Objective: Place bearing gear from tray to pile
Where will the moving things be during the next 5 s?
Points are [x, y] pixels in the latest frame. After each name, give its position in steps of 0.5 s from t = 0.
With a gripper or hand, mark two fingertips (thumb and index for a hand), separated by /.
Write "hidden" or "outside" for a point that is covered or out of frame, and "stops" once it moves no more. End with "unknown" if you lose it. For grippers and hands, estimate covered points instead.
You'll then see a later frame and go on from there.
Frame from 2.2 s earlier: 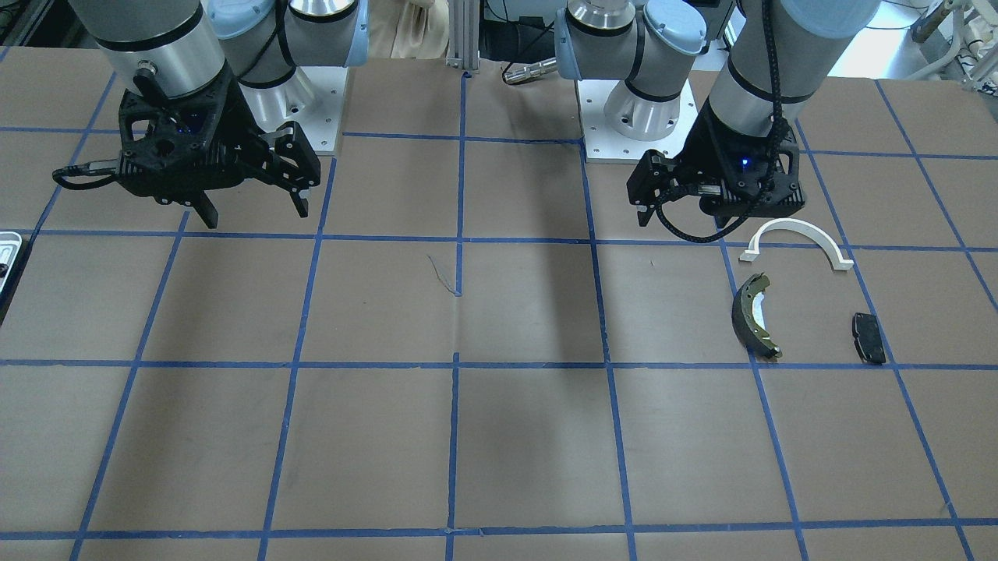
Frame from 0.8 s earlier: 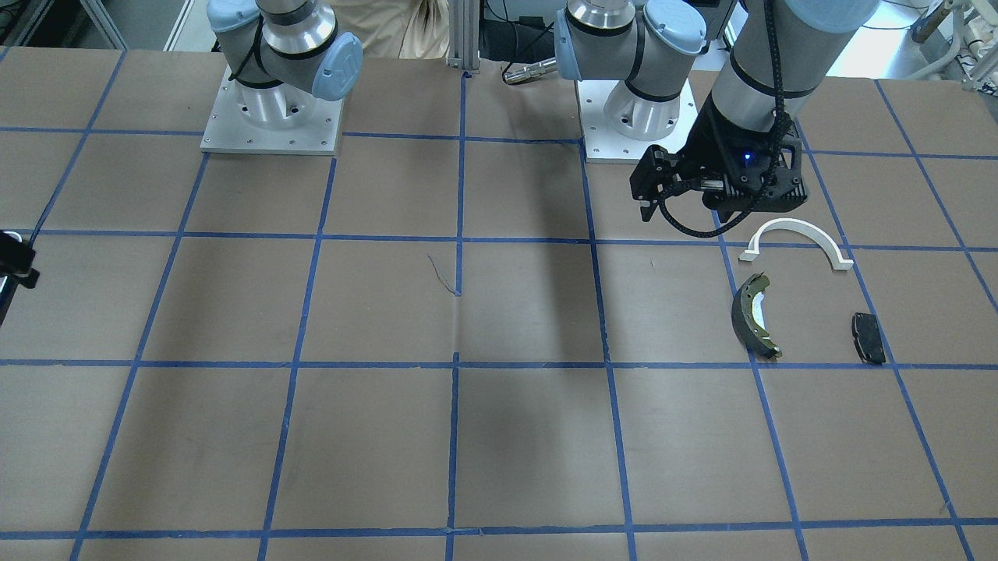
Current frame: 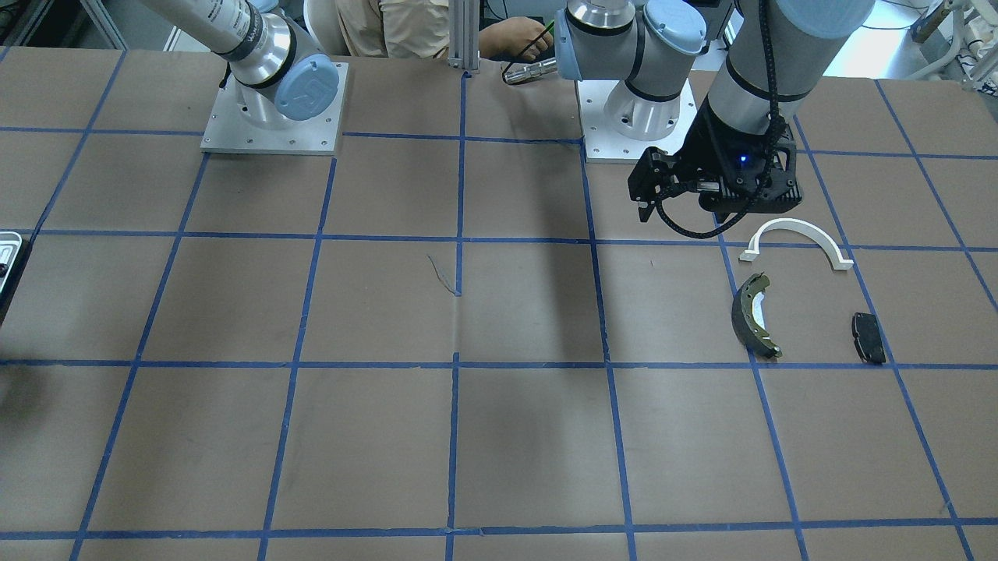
human hand: [540, 37]/[549, 45] [524, 35]/[530, 45] outside outside outside outside [524, 5]/[538, 9] [529, 5]/[543, 8] stops
robot's left gripper: [713, 220]/[644, 218] [712, 219]/[644, 218] [712, 218]/[643, 217] [713, 218]/[645, 217] [714, 219]/[645, 217] [714, 220]/[646, 218] [715, 221]/[646, 220] [717, 223]/[648, 222] [717, 222]/[649, 222] [713, 233]/[645, 233] [657, 256]/[597, 256]
robot's right gripper: outside outside outside outside outside [20, 413]/[1, 414] [339, 380]/[321, 380] [502, 292]/[487, 292] [520, 284]/[489, 285] [403, 345]/[341, 346] [165, 366]/[98, 358]

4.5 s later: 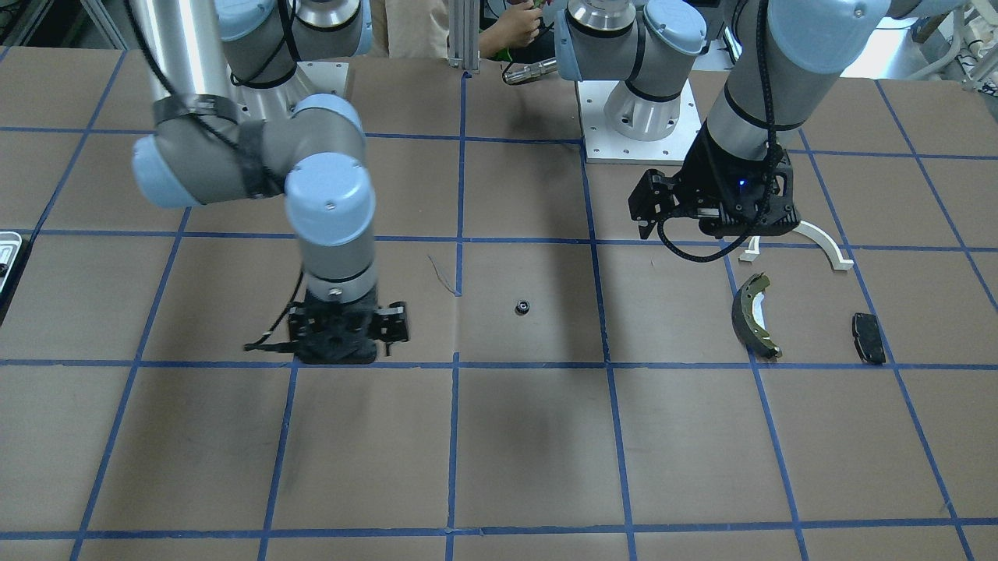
robot's left gripper: [710, 235]/[643, 235] [652, 257]/[592, 256] [601, 269]/[546, 271] [564, 287]/[511, 289] [551, 294]/[500, 297] [548, 301]/[503, 304] [538, 308]/[509, 309] [530, 309]/[517, 310] [556, 313]/[543, 313] [638, 309]/[624, 310] [754, 299]/[739, 298]
robot's right gripper: [385, 350]/[322, 349] [148, 364]/[80, 356] [5, 296]/outside [13, 252]/outside [20, 244]/outside [11, 248]/outside [7, 251]/outside [7, 250]/outside [7, 254]/outside stops

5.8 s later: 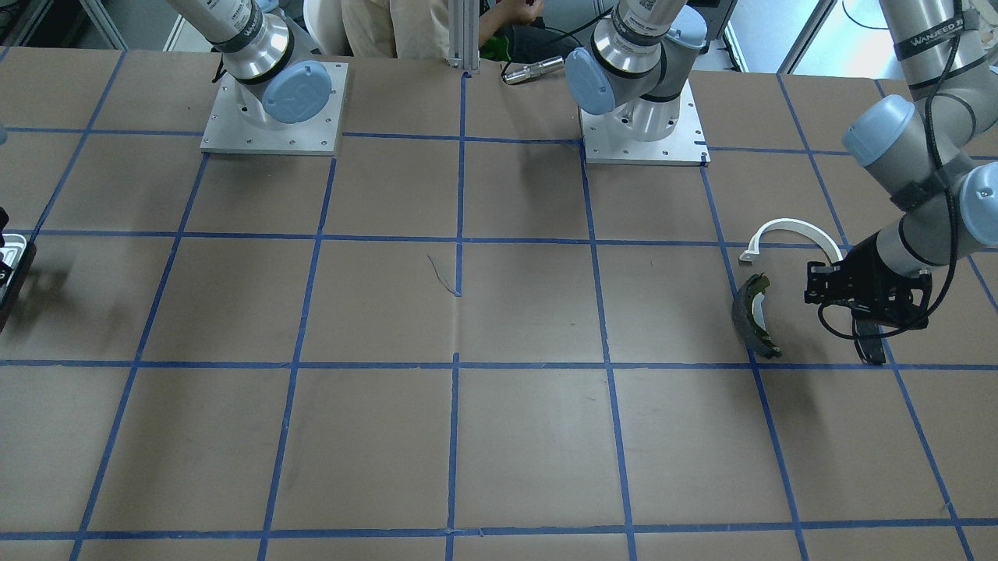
robot's left gripper: [819, 301]/[806, 298] [814, 308]/[802, 306] [807, 315]/[795, 312] [803, 314]/[791, 312] [821, 314]/[787, 308] [873, 310]/[820, 302] [869, 303]/[809, 295] [757, 305]/[693, 298] [629, 310]/[567, 308] [561, 310]/[505, 311] [535, 306]/[482, 305]
robot's right gripper: [4, 272]/outside outside [42, 301]/[27, 311] [225, 341]/[209, 349] [418, 308]/[404, 311] [494, 289]/[480, 292] [463, 311]/[404, 320] [296, 261]/[216, 269] [243, 223]/[161, 221] [271, 218]/[190, 215] [272, 222]/[191, 218]

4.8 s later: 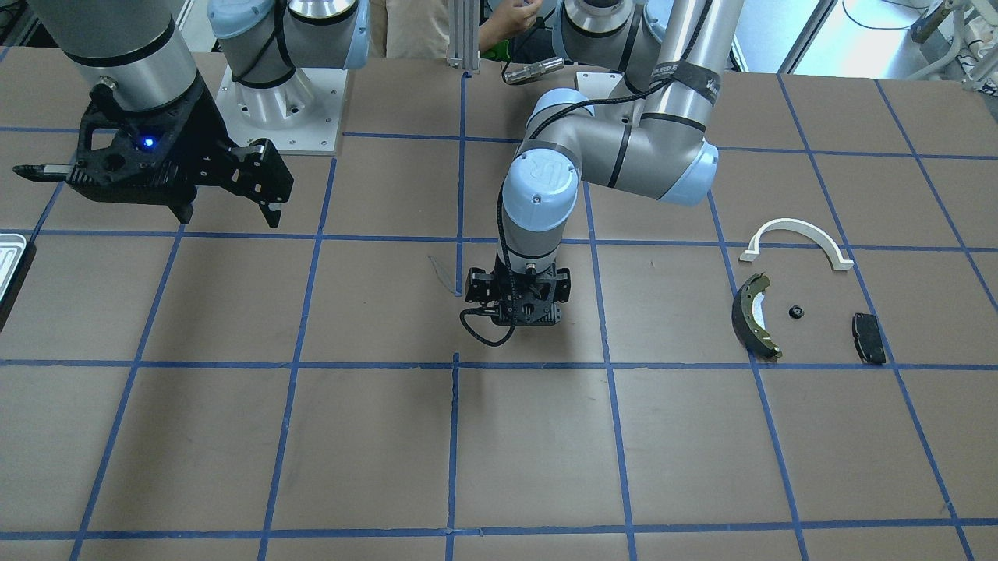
robot's left gripper: [541, 308]/[487, 308] [531, 308]/[482, 307] [526, 311]/[484, 310] [522, 307]/[489, 306] [507, 307]/[493, 306] [542, 327]/[527, 327] [682, 339]/[667, 339] [825, 325]/[810, 324] [853, 305]/[840, 304] [827, 310]/[815, 309] [813, 308]/[801, 306]

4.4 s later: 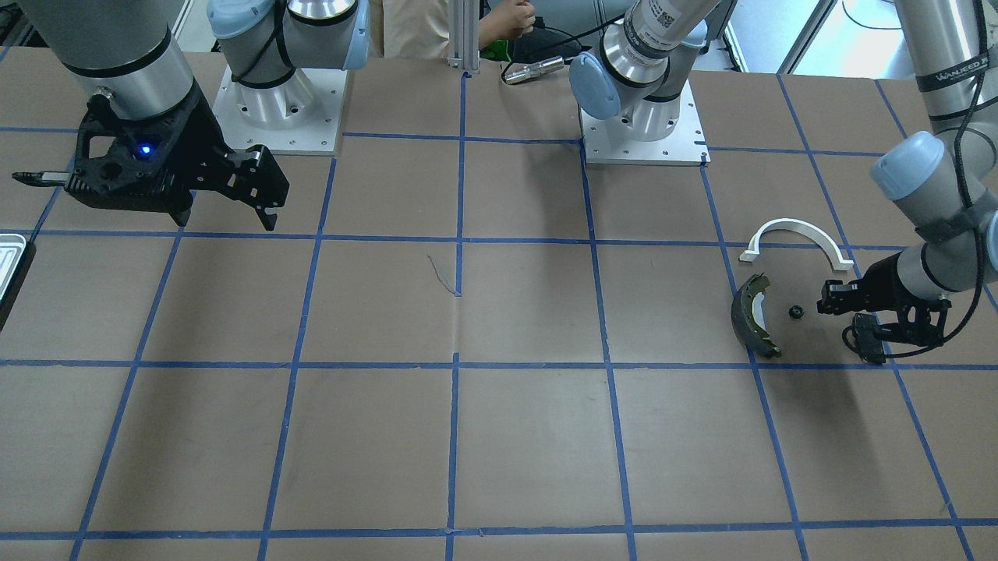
robot's left gripper: [831, 310]/[819, 308] [814, 308]/[802, 307] [815, 309]/[803, 307] [818, 313]/[806, 310] [829, 311]/[806, 308] [863, 308]/[818, 304] [881, 304]/[821, 301] [830, 293]/[756, 289] [749, 266]/[674, 259] [710, 245]/[637, 234] [724, 235]/[650, 226]

